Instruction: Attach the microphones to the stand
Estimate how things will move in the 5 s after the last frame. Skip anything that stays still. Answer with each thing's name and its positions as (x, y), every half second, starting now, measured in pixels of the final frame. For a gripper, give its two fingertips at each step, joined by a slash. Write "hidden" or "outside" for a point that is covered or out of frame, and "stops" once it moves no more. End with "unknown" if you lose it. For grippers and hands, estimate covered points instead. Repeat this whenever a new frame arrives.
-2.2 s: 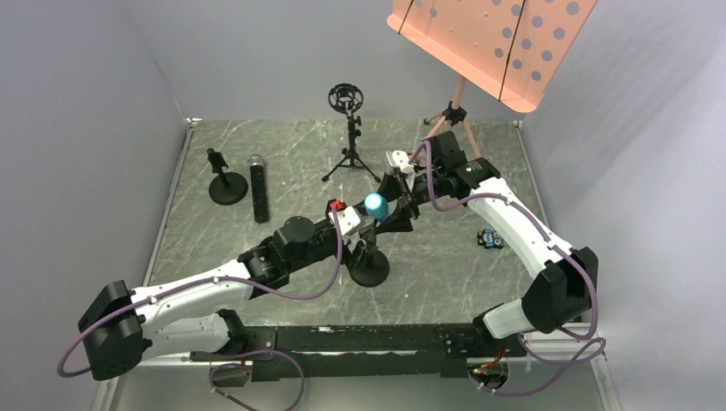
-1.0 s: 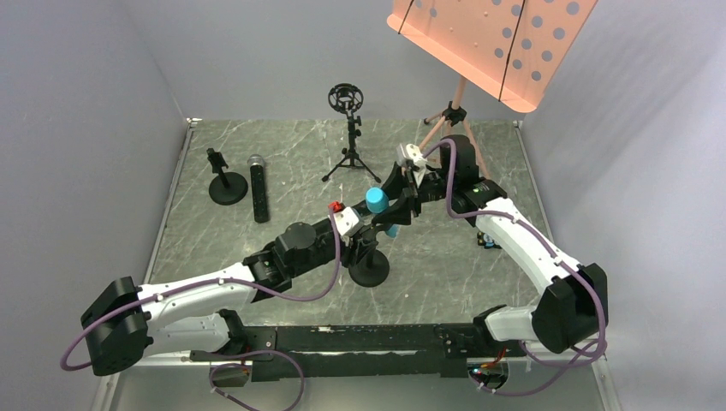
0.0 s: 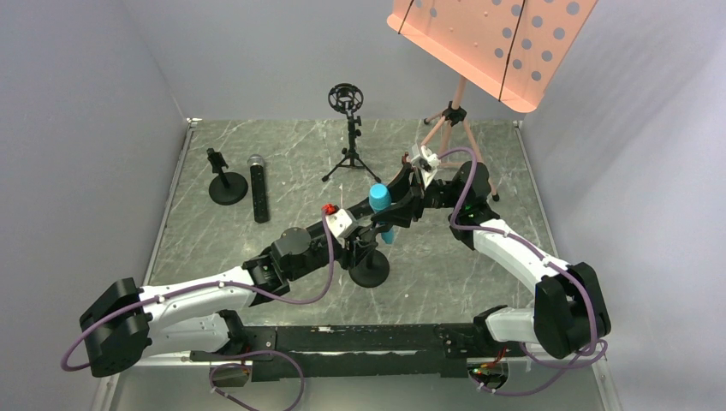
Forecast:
blue microphone: (382, 212) (385, 214) (386, 215) (386, 215) (386, 215) (376, 203) (328, 151) (288, 94) (282, 86) (280, 92) (280, 92)
black round-base microphone stand: (369, 258) (369, 258) (369, 258) (369, 258) (368, 257) (356, 246) (319, 203) (289, 150) (286, 138) stops
robot's left gripper: (368, 230)/(377, 241) (362, 223)/(380, 244) (347, 220)/(369, 247) (350, 240)/(366, 265) (367, 225)/(381, 247) (375, 235)/(378, 239) (319, 173)/(323, 176) (287, 124)/(292, 125) (286, 113)/(290, 114) (273, 119)/(297, 126) (259, 121)/(287, 127)
robot's right gripper: (370, 218)/(368, 202) (370, 221)/(368, 205) (380, 233)/(375, 203) (409, 230)/(411, 199) (414, 229)/(417, 199) stops

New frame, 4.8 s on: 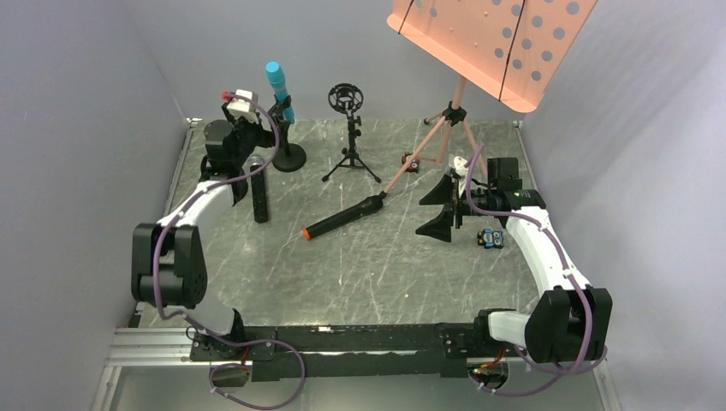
black round-base microphone stand: (226, 181) (226, 181) (226, 181) (226, 181) (226, 181) (217, 184) (234, 175) (351, 215) (376, 240) (385, 251) (385, 251)
robot's left gripper: (261, 114)/(289, 121) (251, 140)/(281, 142) (229, 168)/(261, 163) (208, 180)/(221, 174) (205, 161)/(215, 158) (209, 163)/(209, 163) (233, 164)/(233, 164) (336, 197)/(336, 197) (377, 221)/(377, 221) (380, 203)/(390, 222) (301, 179)/(321, 191)

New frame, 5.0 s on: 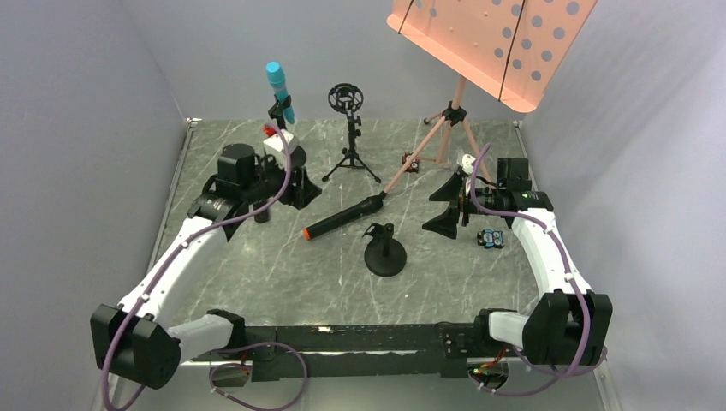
black microphone with orange end: (345, 217) (345, 217) (345, 217) (345, 217) (345, 217) (339, 212) (333, 207) (329, 194) (357, 175) (389, 157) (401, 154)
robot's left gripper: (302, 178)/(322, 190) (289, 202)/(311, 203) (263, 196)/(288, 193) (317, 206)/(335, 218) (329, 216)/(341, 229) (329, 220)/(340, 232) (327, 222)/(333, 228) (316, 204)/(324, 211) (357, 180)/(364, 188) (392, 166)/(399, 174) (397, 169)/(404, 177)
robot's right gripper: (423, 225)/(429, 198) (423, 225)/(429, 198) (423, 225)/(429, 198) (423, 225)/(429, 198) (423, 225)/(429, 198) (423, 225)/(429, 198) (423, 225)/(430, 198) (424, 218)/(430, 190) (406, 193)/(407, 169) (396, 156)/(393, 137) (395, 148)/(393, 137)

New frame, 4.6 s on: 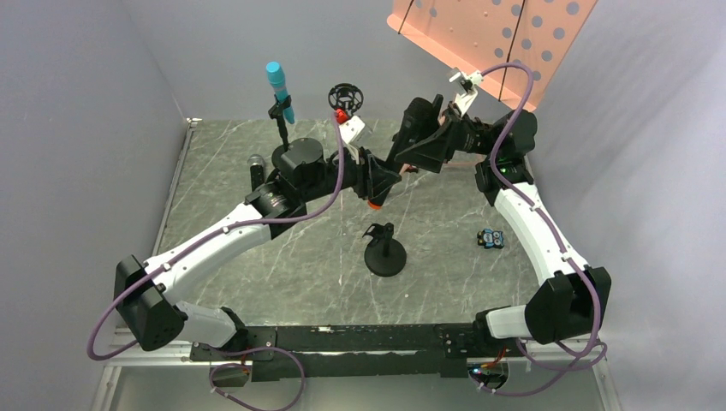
black microphone with orange end: (398, 152) (402, 154) (404, 161) (404, 169) (404, 177) (403, 182) stops
robot's left gripper: (394, 168)/(401, 176) (398, 170)/(405, 177) (370, 170)/(389, 194) (337, 209)/(349, 234) (359, 235)/(360, 237) (367, 237)/(368, 238) (371, 236)/(371, 237) (372, 233)/(374, 237) stops
robot's right gripper: (396, 155)/(393, 137) (395, 145)/(394, 137) (396, 153)/(395, 145) (397, 162)/(396, 153) (397, 175)/(396, 164) (399, 177)/(397, 164) (397, 181)/(395, 169) (393, 184)/(392, 172) (393, 184)/(392, 172) (391, 184)/(391, 173) (390, 178)/(391, 167)

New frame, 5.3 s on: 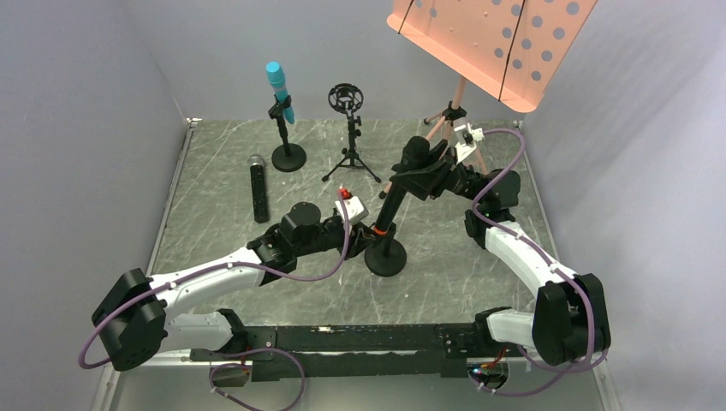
black microphone with orange end: (399, 185) (402, 188) (399, 191) (397, 190) (392, 204) (389, 211) (384, 217) (381, 224) stops
robot's left gripper: (373, 232)/(378, 240) (373, 234)/(378, 242) (372, 235)/(377, 243) (371, 235)/(376, 243) (369, 241)/(374, 249) (360, 248)/(368, 257) (340, 240)/(360, 261) (339, 237)/(360, 259) (343, 236)/(363, 258) (356, 226)/(374, 251) (371, 221)/(389, 248)
robot's right gripper: (390, 177)/(391, 167) (391, 182)/(393, 172) (389, 186)/(392, 175) (387, 184)/(390, 174) (383, 194)/(387, 185) (382, 206)/(386, 197) (375, 213)/(379, 204) (374, 220)/(377, 212) (375, 225)/(378, 215) (393, 232)/(400, 214) (408, 233)/(413, 208)

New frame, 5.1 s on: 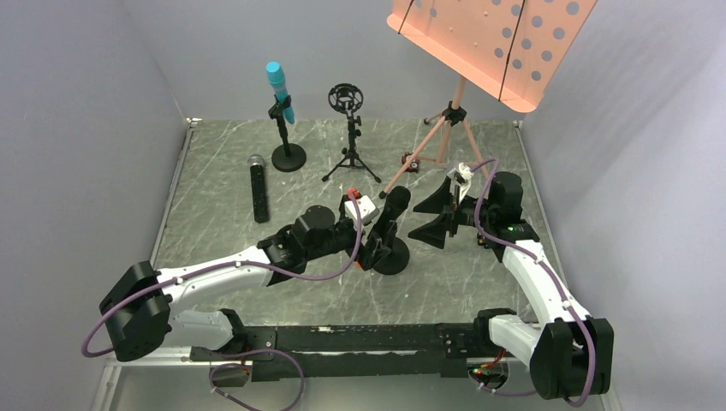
black round-base microphone stand: (388, 250) (388, 250) (387, 250) (381, 248) (280, 216) (248, 184) (235, 183) (235, 160) stops
black microphone with orange end: (381, 226) (381, 226) (378, 223) (371, 223) (273, 181) (232, 148) (221, 141) (217, 127) (221, 135) stops
black microphone with silver head: (259, 188) (259, 188) (259, 188) (259, 188) hidden (228, 195) (199, 205) hidden hidden hidden hidden
robot's left gripper: (371, 222)/(390, 249) (371, 224)/(388, 245) (375, 218)/(392, 238) (364, 221)/(374, 233) (270, 180)/(285, 185) (228, 150)/(245, 151) (216, 146)/(231, 145) (215, 130)/(229, 129) (209, 133)/(236, 131) (187, 131)/(220, 127) (220, 157)/(248, 152)

